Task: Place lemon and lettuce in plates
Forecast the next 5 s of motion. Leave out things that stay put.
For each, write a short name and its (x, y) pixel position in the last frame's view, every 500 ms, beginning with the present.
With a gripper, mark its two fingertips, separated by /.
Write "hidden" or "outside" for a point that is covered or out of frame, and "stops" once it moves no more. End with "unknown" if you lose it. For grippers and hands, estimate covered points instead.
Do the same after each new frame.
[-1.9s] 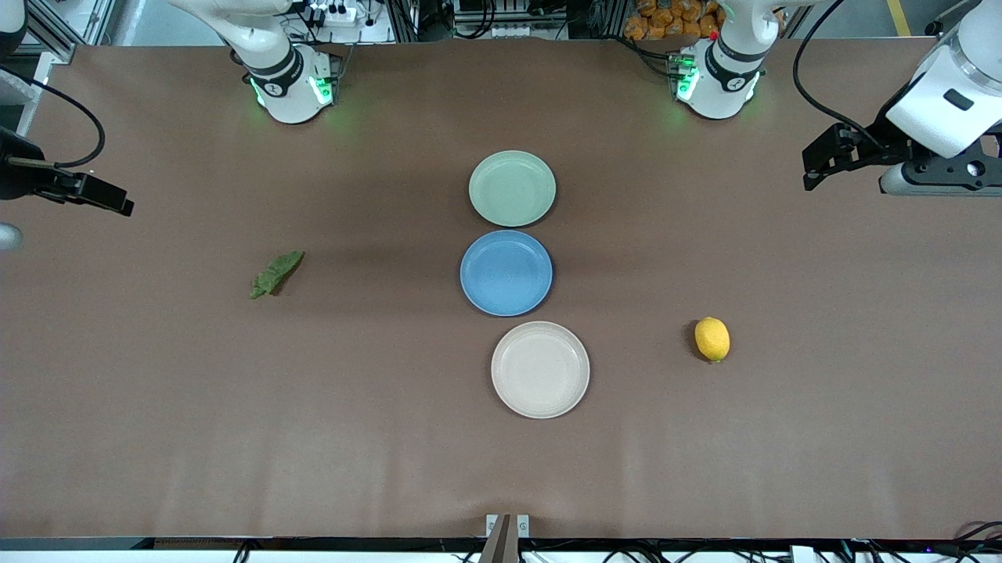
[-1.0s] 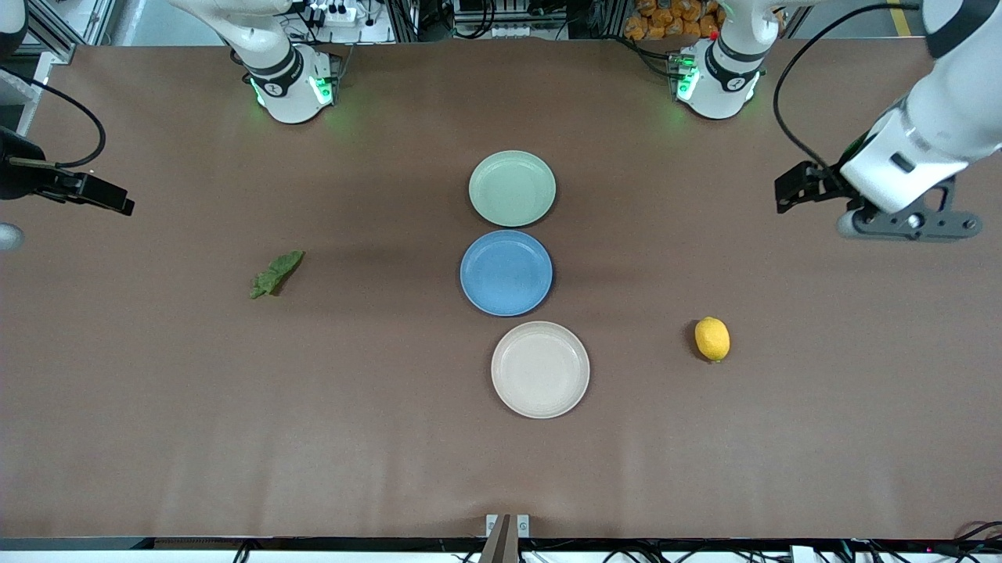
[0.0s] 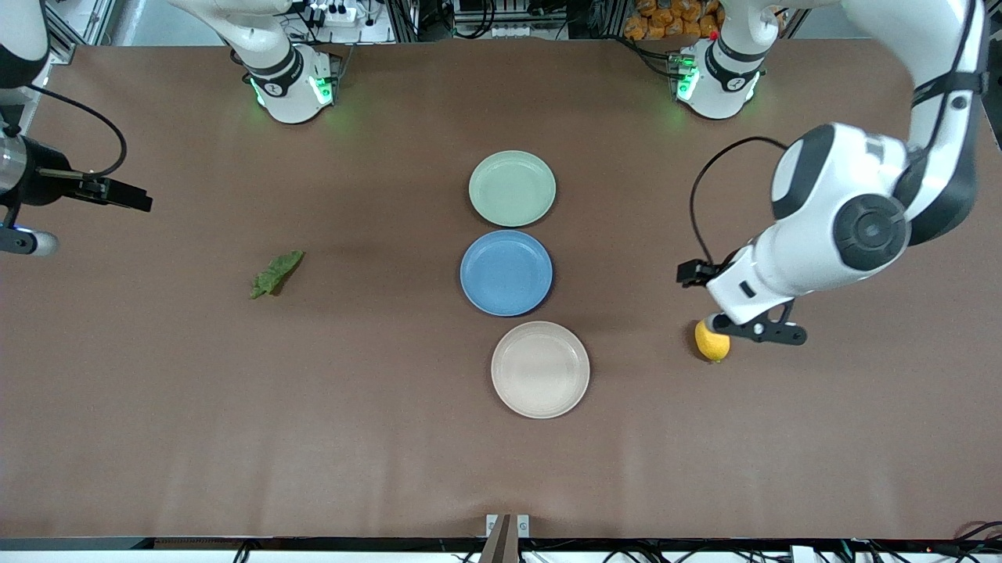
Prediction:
yellow lemon: (712, 339) (712, 339) (712, 339) (712, 339) (712, 339) hidden hidden (714, 336) (714, 336) (712, 339) (691, 346)
green lettuce leaf: (277, 274) (277, 274) (277, 274) (277, 274) (277, 274) (277, 274) (277, 274) (277, 274) (277, 273) (272, 265) (297, 255)
robot's left gripper: (685, 284)/(738, 292) (645, 310)/(693, 315) (625, 326)/(672, 331) (629, 330)/(675, 335) (664, 330)/(710, 335) (695, 328)/(740, 334) (689, 333)/(733, 339) (689, 337)/(732, 343) (690, 337)/(733, 343) (695, 341)/(726, 346) (673, 358)/(706, 359)
robot's right gripper: (91, 194)/(149, 205) (120, 215)/(172, 226) (161, 244)/(206, 255) (197, 253)/(237, 263) (219, 254)/(257, 265) (241, 258)/(277, 270) (255, 266)/(288, 278) (264, 268)/(288, 277) (275, 271)/(279, 272) (268, 261)/(269, 262) (298, 251)/(299, 251)

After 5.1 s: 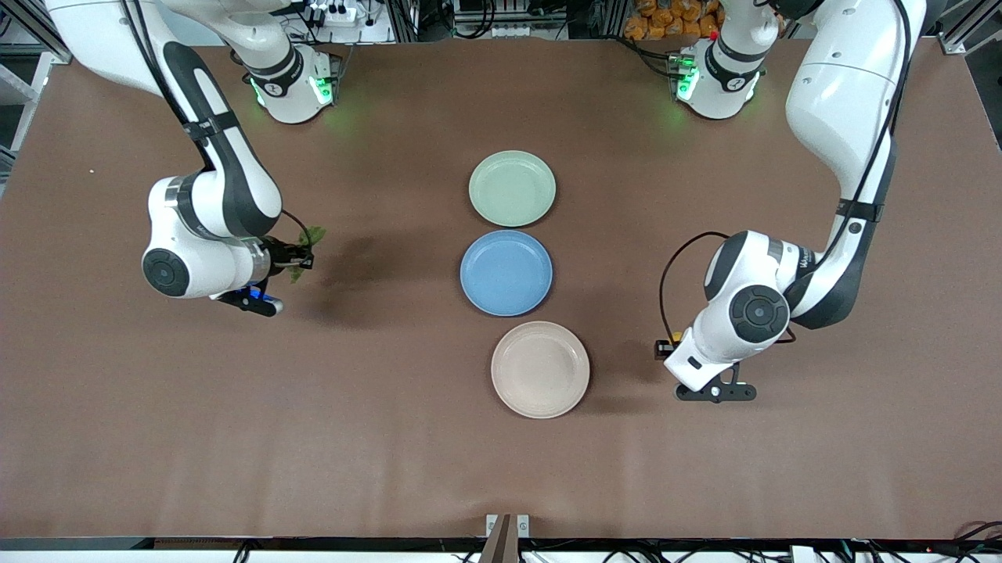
yellow lemon: (686, 347) (649, 343) (619, 345) (586, 357) (567, 364) (555, 375) (567, 375) (561, 367) stops
green lettuce leaf: (304, 253) (358, 235) (424, 214) (466, 195) (492, 190) (508, 193) stops
robot's left gripper: (666, 358)/(699, 358) (630, 350)/(662, 346) (602, 354)/(634, 347) (568, 363)/(597, 354) (547, 373)/(574, 362) (541, 372)/(578, 358) (569, 386)/(606, 367) (626, 393)/(661, 368) (663, 379)/(695, 352) (689, 341)/(718, 319) (693, 316)/(725, 295)
robot's right gripper: (305, 249)/(306, 249) (359, 233)/(361, 233) (428, 212)/(429, 213) (458, 194)/(460, 195) (487, 179)/(489, 180) (507, 189)/(509, 189) (506, 189)/(519, 196) (484, 180)/(518, 199) (440, 181)/(479, 200) (365, 195)/(408, 215) (282, 216)/(330, 233)

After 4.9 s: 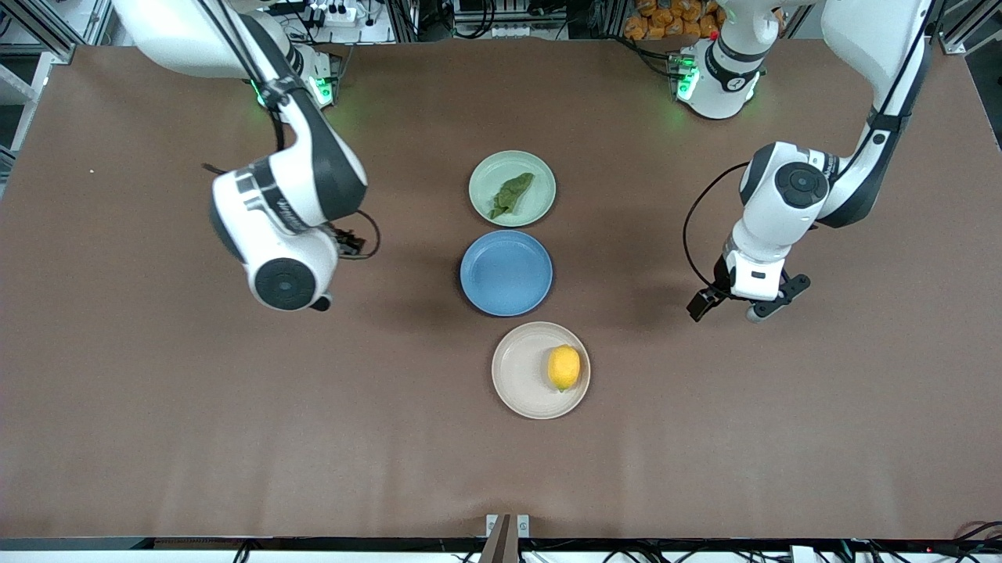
robot's left gripper: (696, 319)/(727, 298) (667, 305)/(701, 286) (664, 290)/(699, 273) (710, 300)/(758, 287) (739, 296)/(793, 283) (795, 279)/(854, 277) (797, 253)/(859, 254) (804, 223)/(868, 226) (822, 205)/(890, 207) (827, 203)/(896, 205) (830, 200)/(899, 202)
robot's right gripper: (302, 213)/(348, 232) (204, 227)/(259, 233) (160, 217)/(220, 224) (124, 193)/(187, 203) (125, 204)/(186, 214) (124, 198)/(184, 208) (106, 204)/(164, 216) (99, 206)/(156, 219) (98, 206)/(156, 218) (90, 196)/(149, 209) (83, 185)/(145, 197)

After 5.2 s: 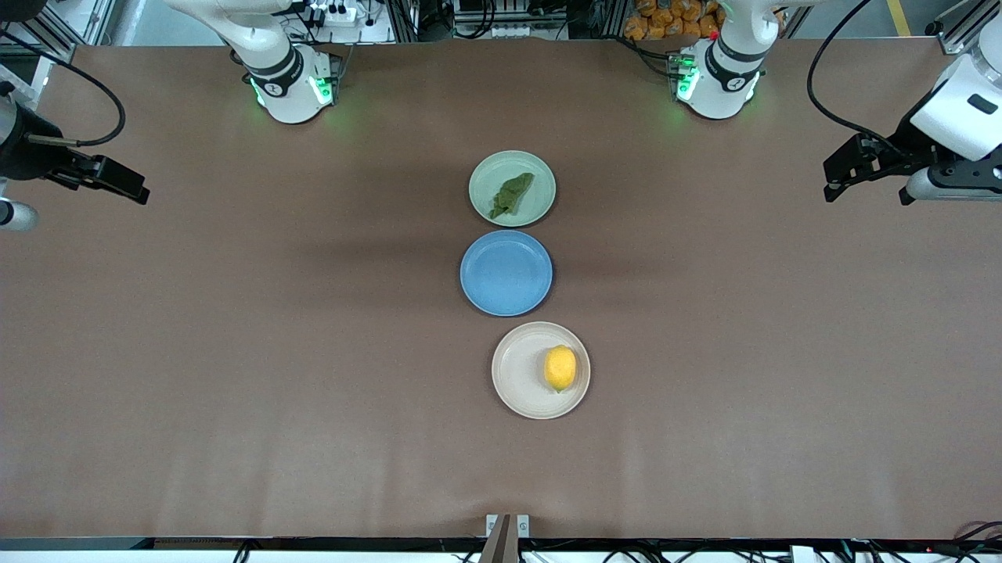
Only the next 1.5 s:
robot's right gripper: (83, 185)/(145, 198) (82, 185)/(144, 199) (79, 189)/(141, 203) (71, 200)/(133, 214)

